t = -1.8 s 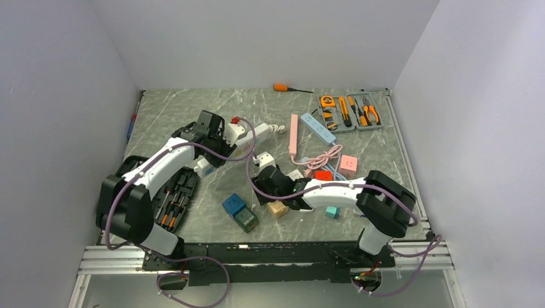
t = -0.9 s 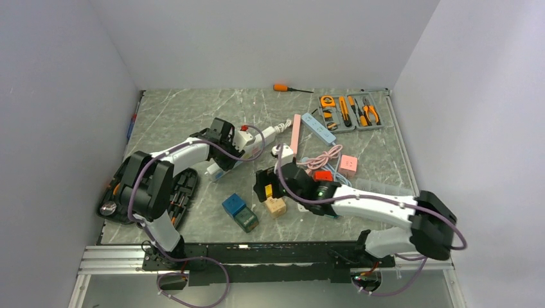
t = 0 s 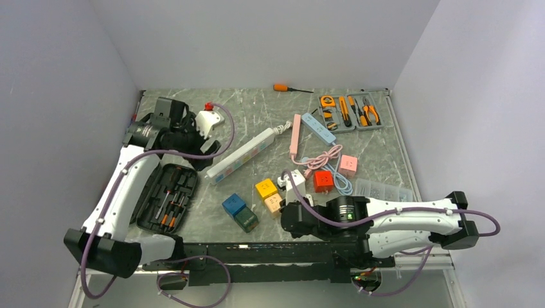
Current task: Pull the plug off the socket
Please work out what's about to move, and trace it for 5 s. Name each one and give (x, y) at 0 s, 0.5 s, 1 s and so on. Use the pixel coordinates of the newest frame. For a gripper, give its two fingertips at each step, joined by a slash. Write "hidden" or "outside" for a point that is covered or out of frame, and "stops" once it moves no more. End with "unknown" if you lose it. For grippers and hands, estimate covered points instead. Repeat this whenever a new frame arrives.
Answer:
blue cube socket: (234, 205) (234, 205) (234, 205) hidden hidden hidden (226, 208) (225, 213) (225, 218) stops
dark green cube plug: (246, 220) (246, 220) (246, 220) hidden hidden (211, 218) (211, 218) (209, 216) stops
robot's left gripper: (196, 143)/(212, 163) (180, 161)/(196, 183) (179, 165)/(196, 186) (178, 165)/(195, 186) (157, 145)/(180, 162) (164, 146)/(186, 161) (165, 147)/(187, 161) (168, 150)/(189, 164) (169, 151)/(190, 166) stops
robot's right gripper: (285, 220)/(287, 219) (266, 216)/(267, 216) (258, 215)/(258, 215) (225, 224)/(225, 224) (225, 229)/(238, 209) (223, 191)/(233, 177) (220, 190)/(227, 180) (234, 202)/(241, 194) (227, 203)/(241, 181) (221, 228)/(229, 202) (222, 229)/(229, 206)

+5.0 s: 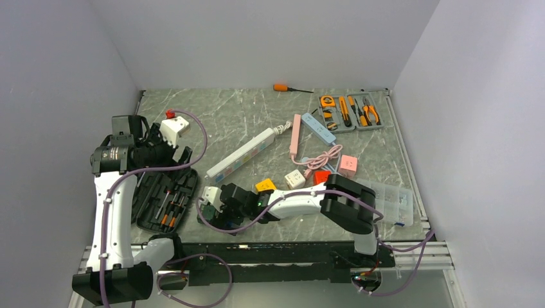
blue cube socket: (225, 218) hidden (245, 191) (244, 194) (237, 196) (227, 196) (219, 197) hidden hidden hidden hidden
dark green cube plug: (206, 214) (210, 213) (224, 193) (229, 188) (221, 191) (211, 192) (205, 192) (213, 184) (222, 177) (244, 167) hidden
robot's left gripper: (170, 153)/(190, 169) (177, 159)/(194, 178) (193, 171)/(200, 201) (208, 181)/(207, 203) (211, 178)/(210, 198) (210, 175)/(208, 195) (210, 180)/(208, 195) (210, 179)/(207, 192) (216, 176)/(210, 188) (256, 157)/(252, 174) (293, 159)/(290, 176)
robot's right gripper: (222, 228)/(229, 205) (224, 226)/(229, 211) (240, 202)/(248, 187) (246, 209)/(254, 195) (233, 204)/(240, 191) (220, 208)/(227, 195) (220, 208)/(227, 196) (250, 222)/(257, 209) (280, 206)/(293, 196) (312, 183)/(328, 182) (332, 175)/(347, 180)

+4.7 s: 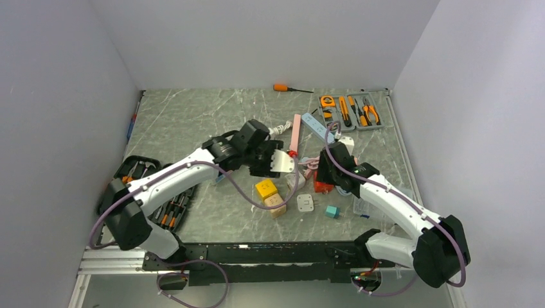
yellow cube socket: (267, 189) (267, 189) hidden hidden hidden (267, 189) (267, 189) hidden hidden (253, 204) (250, 208)
beige cube plug: (275, 205) (275, 205) (275, 205) (275, 205) (275, 205) (275, 205) (275, 205) hidden hidden (238, 200) (238, 197)
robot's left gripper: (272, 153)/(270, 170) (310, 176)/(305, 192) (314, 199)/(309, 214) (319, 208)/(314, 223) (310, 195)/(304, 219) (242, 128)/(248, 157) (184, 137)/(203, 157) (168, 139)/(191, 156) (165, 142)/(188, 158) (170, 147)/(191, 164) (169, 148)/(191, 165)
robot's right gripper: (320, 175)/(336, 177) (333, 175)/(353, 181) (332, 162)/(357, 171) (335, 158)/(359, 168) (333, 159)/(357, 168) (312, 168)/(312, 168) (284, 195)/(284, 195) (253, 209)/(253, 209) (232, 200)/(244, 191) (255, 177)/(256, 176) (259, 195)/(260, 194)

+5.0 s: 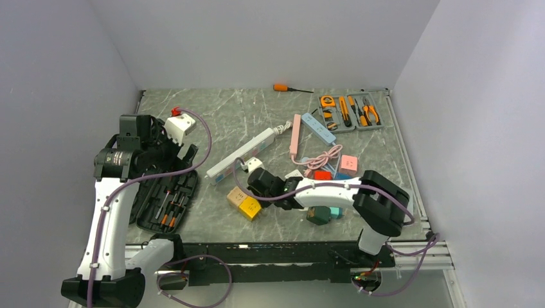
yellow cube socket: (250, 208) (249, 209) (249, 210) (249, 210) hidden (253, 191) (243, 198) (232, 205) (227, 205) (220, 203) (219, 203)
beige cube plug: (238, 197) (238, 197) (238, 197) (238, 197) (238, 196) (241, 183) (229, 192) (218, 200) (212, 200) (207, 198) (204, 197)
robot's left gripper: (169, 148)/(191, 165) (170, 148)/(192, 165) (170, 148)/(192, 166) (170, 148)/(192, 166) (177, 154)/(196, 175) (202, 177)/(207, 207) (213, 184)/(212, 204) (216, 188)/(212, 208) (217, 188)/(214, 206) (216, 190)/(214, 202) (216, 189)/(213, 201)
robot's right gripper: (259, 197)/(260, 196) (249, 194)/(270, 180) (240, 220)/(258, 201) (241, 222)/(257, 205) (246, 216)/(257, 204) (251, 203)/(261, 190) (243, 211)/(250, 197) (234, 217)/(240, 202) (227, 217)/(233, 202) (221, 216)/(227, 201) (213, 217)/(220, 199)

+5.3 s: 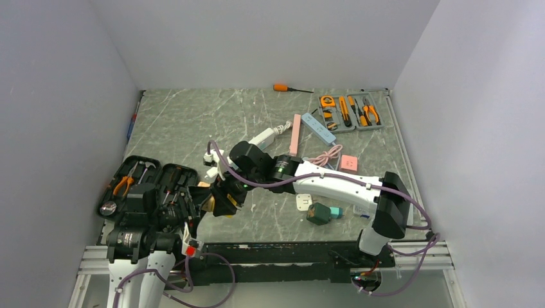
yellow cube socket: (218, 203) (231, 208) (257, 213) (271, 208) (271, 198) (271, 193) (272, 191) (272, 189) (276, 184) stops
robot's left gripper: (215, 189)/(213, 202) (218, 192)/(215, 204) (205, 188)/(199, 201) (220, 185)/(213, 198) (237, 178)/(233, 195) (243, 192)/(238, 209) (252, 212)/(245, 227) (264, 208)/(259, 223) (272, 203)/(267, 220) (270, 189)/(267, 212) (229, 137)/(240, 161)
robot's right gripper: (214, 214)/(220, 200) (220, 216)/(227, 201) (255, 234)/(260, 219) (262, 204)/(275, 195) (263, 197)/(277, 192) (259, 184)/(282, 177) (285, 156)/(311, 156) (299, 169)/(325, 171) (303, 165)/(330, 169) (303, 164)/(329, 167) (307, 162)/(333, 164)

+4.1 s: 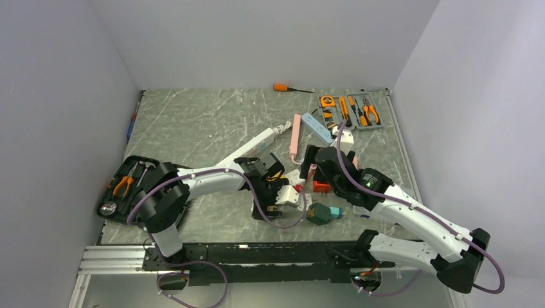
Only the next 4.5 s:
robot's left gripper: (274, 200)/(268, 221) (270, 178)/(268, 203) (216, 136)/(230, 157) (179, 158)/(201, 164) (171, 147)/(195, 151) (178, 154)/(200, 160) (177, 151)/(200, 157) stops
robot's right gripper: (303, 165)/(330, 169) (303, 164)/(330, 167) (307, 160)/(334, 162) (328, 142)/(354, 150) (368, 144)/(389, 160) (369, 157)/(390, 170) (365, 147)/(386, 159) (355, 147)/(378, 156) stops

